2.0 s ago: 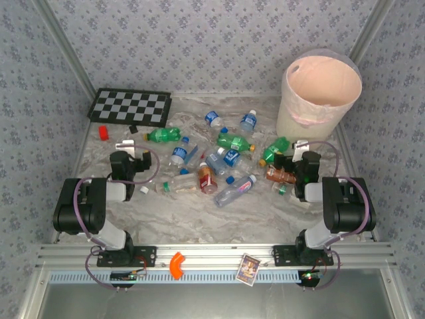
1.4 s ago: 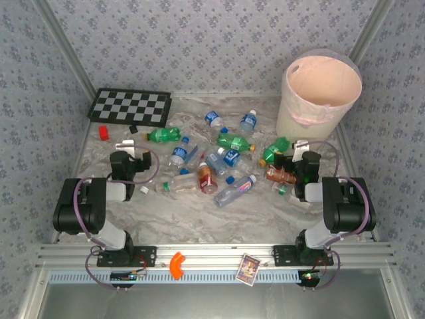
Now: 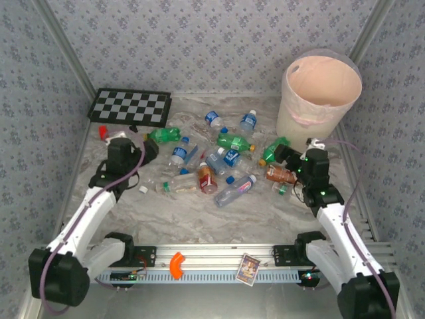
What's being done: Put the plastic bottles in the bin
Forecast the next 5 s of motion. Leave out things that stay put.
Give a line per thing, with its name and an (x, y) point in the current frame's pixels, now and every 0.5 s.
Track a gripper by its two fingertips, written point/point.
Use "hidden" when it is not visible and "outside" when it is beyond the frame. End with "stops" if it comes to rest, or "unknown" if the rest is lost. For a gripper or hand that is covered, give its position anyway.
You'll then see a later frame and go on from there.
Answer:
clear bottle with pink and blue label: (234, 191) (234, 191) (234, 191) (234, 190) (234, 189) (242, 185) (262, 150) (309, 82) (324, 61) (320, 58) hidden
robot's left gripper: (131, 157)/(151, 144) (155, 170)/(178, 166) (149, 180)/(173, 176) (142, 183)/(167, 179) (145, 183)/(170, 180) (148, 184)/(172, 182) (158, 180)/(180, 179) (160, 180)/(181, 179) (160, 180)/(179, 179) stops
robot's right gripper: (281, 147)/(302, 156) (248, 166)/(272, 171) (242, 183)/(260, 191) (233, 183)/(246, 191) (229, 182)/(242, 191) (237, 180)/(246, 187) (258, 142)/(270, 146) (307, 74)/(323, 80) (326, 44)/(342, 51) (319, 51)/(335, 56) (298, 55)/(327, 60)

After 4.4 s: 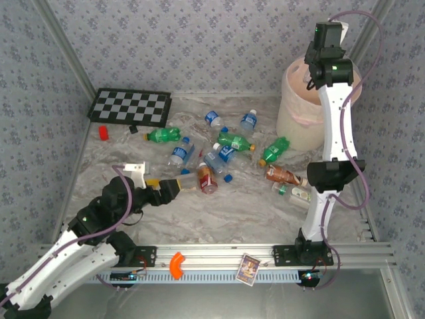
clear bottle with white and green label: (294, 195) (294, 195) (294, 195) (294, 195) (294, 195) (292, 194) (280, 188) (272, 182) (270, 177) stops
brown coffee bottle: (284, 176) (284, 176) (284, 176) (284, 176) (284, 176) (285, 175) (287, 171) (290, 163) (295, 156) hidden hidden
robot's left gripper: (159, 181)/(178, 181) (159, 182)/(178, 181) (158, 183)/(177, 183) (168, 185)/(186, 185) (173, 184)/(192, 184) (174, 183)/(193, 183) (176, 184)/(194, 184) (176, 184)/(195, 184) (176, 183)/(195, 183) (176, 184)/(195, 184) (182, 188)/(201, 190)
robot's right gripper: (319, 51)/(334, 55) (303, 53)/(332, 58) (280, 78)/(309, 83) (279, 137)/(305, 146) (302, 177)/(322, 194) (296, 187)/(314, 205) (270, 188)/(288, 202) (247, 189)/(268, 197) (259, 180)/(282, 187) (265, 170)/(288, 176) (259, 176)/(276, 178)

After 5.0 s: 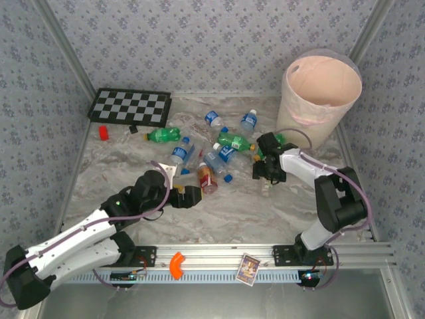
clear bottle with white and green label: (268, 177) (268, 169) (280, 147) (306, 105) (327, 72) (325, 72) hidden hidden hidden hidden hidden
robot's left gripper: (182, 188)/(201, 190) (183, 188)/(202, 190) (176, 180)/(195, 182) (158, 173)/(178, 174) (153, 174)/(173, 175) (153, 175)/(173, 177) (154, 176)/(174, 177) (160, 181)/(181, 182) (171, 181)/(190, 182) stops
robot's right gripper: (259, 176)/(276, 178) (258, 175)/(272, 175) (267, 146)/(282, 148) (304, 86)/(320, 93) (324, 61)/(337, 70) (317, 65)/(333, 74) (301, 66)/(328, 76) (273, 94)/(300, 101) (273, 144)/(298, 149) (286, 149)/(307, 159) (280, 153)/(300, 162)

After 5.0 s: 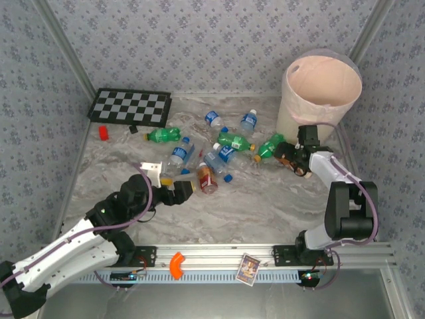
brown coffee bottle: (292, 163) (284, 163) (279, 174) (278, 189) (282, 202) (282, 209) (280, 210) (282, 194) (298, 146) (317, 88) (327, 68)
robot's left gripper: (172, 181)/(191, 182) (172, 181)/(191, 182) (172, 181)/(191, 182) (171, 181)/(189, 182) (171, 181)/(189, 182) (170, 181)/(188, 183) (170, 181)/(188, 183) (170, 181)/(188, 183) (166, 176)/(185, 178) (160, 175)/(178, 179) (156, 177)/(174, 180)
robot's right gripper: (280, 153)/(300, 162) (264, 161)/(285, 167) (271, 159)/(292, 166) (261, 168)/(284, 172) (280, 179)/(302, 193) (277, 200)/(291, 216) (274, 202)/(284, 214) (276, 188)/(285, 198) (292, 136)/(304, 145) (315, 76)/(328, 86) (326, 56)/(340, 64)

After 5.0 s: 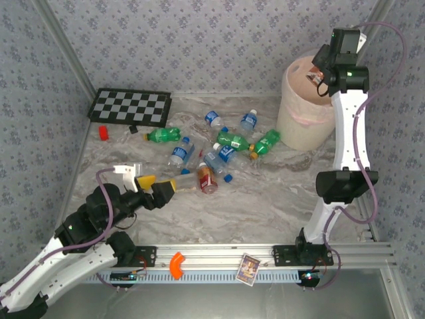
robot's left gripper: (156, 177)/(174, 180) (155, 178)/(174, 180) (155, 177)/(174, 179) (157, 182)/(179, 180) (149, 181)/(171, 175) (159, 178)/(180, 175) (166, 182)/(186, 180) (170, 187)/(191, 188) (169, 186)/(189, 186) (173, 202)/(191, 204) (176, 204)/(183, 206)
robot's right gripper: (326, 56)/(340, 64) (312, 58)/(338, 71) (281, 81)/(309, 89) (248, 130)/(273, 131) (233, 153)/(256, 151) (234, 161)/(256, 158) (234, 160)/(255, 156) (234, 160)/(255, 157) (233, 161)/(254, 157) (233, 161)/(254, 158) (231, 162)/(251, 160)

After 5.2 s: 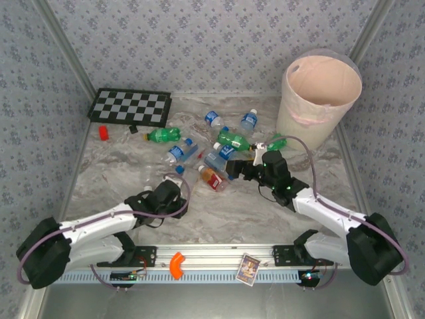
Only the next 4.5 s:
clear bottle with green neck band: (186, 187) (189, 180) (203, 167) (239, 134) (274, 102) (299, 85) (321, 71) hidden hidden hidden
robot's left gripper: (177, 203)/(184, 204) (180, 195)/(187, 197) (181, 196)/(187, 199) (173, 188)/(192, 196) (168, 186)/(187, 193) (166, 187)/(184, 194) (163, 190)/(180, 197) (162, 190)/(180, 197) (150, 189)/(172, 190) (131, 190)/(155, 182)
robot's right gripper: (228, 162)/(245, 161) (195, 160)/(209, 159) (188, 168)/(198, 168) (204, 153)/(214, 153) (281, 94)/(293, 101) (328, 52)/(341, 62) (330, 54)/(345, 63) (310, 61)/(336, 72) (280, 81)/(308, 88) (242, 128)/(269, 125)

